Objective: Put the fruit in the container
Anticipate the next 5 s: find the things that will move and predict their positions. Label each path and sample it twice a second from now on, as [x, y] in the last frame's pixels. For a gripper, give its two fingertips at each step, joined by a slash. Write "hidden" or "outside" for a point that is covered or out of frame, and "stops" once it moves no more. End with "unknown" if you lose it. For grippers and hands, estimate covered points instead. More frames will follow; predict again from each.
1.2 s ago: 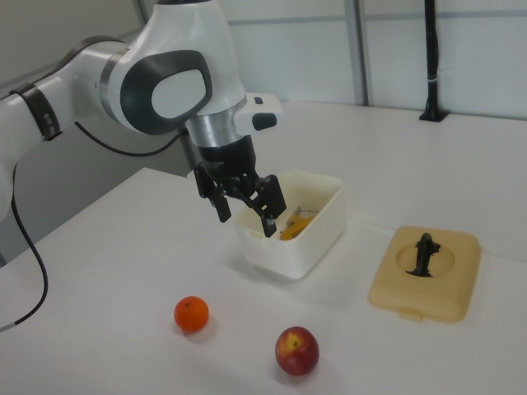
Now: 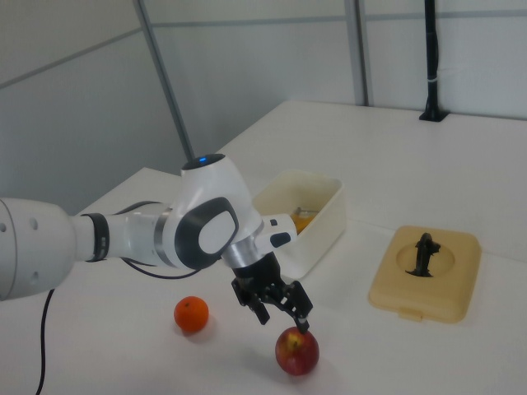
red apple: [297, 351] [301, 334] [304, 317] [297, 281] [274, 220] [283, 220] [286, 230] [288, 240] stops
orange: [191, 314] [191, 314] [191, 314] [191, 314] [191, 314] [191, 314] [191, 314] [191, 314] [191, 314] [194, 306] [206, 276]
gripper: [304, 329]/[268, 321] [319, 350]/[284, 344] [321, 358]/[288, 352] [322, 279]/[293, 265] [286, 228]/[264, 207] [294, 230]/[277, 208] [283, 225]/[265, 204] [240, 263]/[219, 249] [208, 294]/[186, 283] [197, 313]/[175, 304] [203, 307]/[185, 300]

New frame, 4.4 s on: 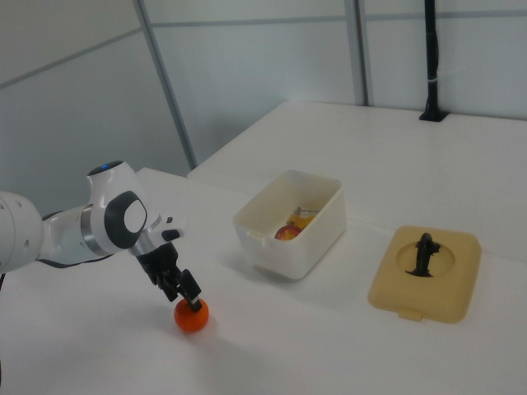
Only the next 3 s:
orange: [191, 314] [203, 284] [220, 250] [257, 199] [260, 224] [262, 239] [262, 239]
gripper: [198, 308]/[175, 298] [199, 315]/[181, 308] [227, 252]/[209, 241] [264, 209]/[249, 194] [280, 201]/[261, 182] [278, 210]/[259, 193] [268, 239]/[236, 227]

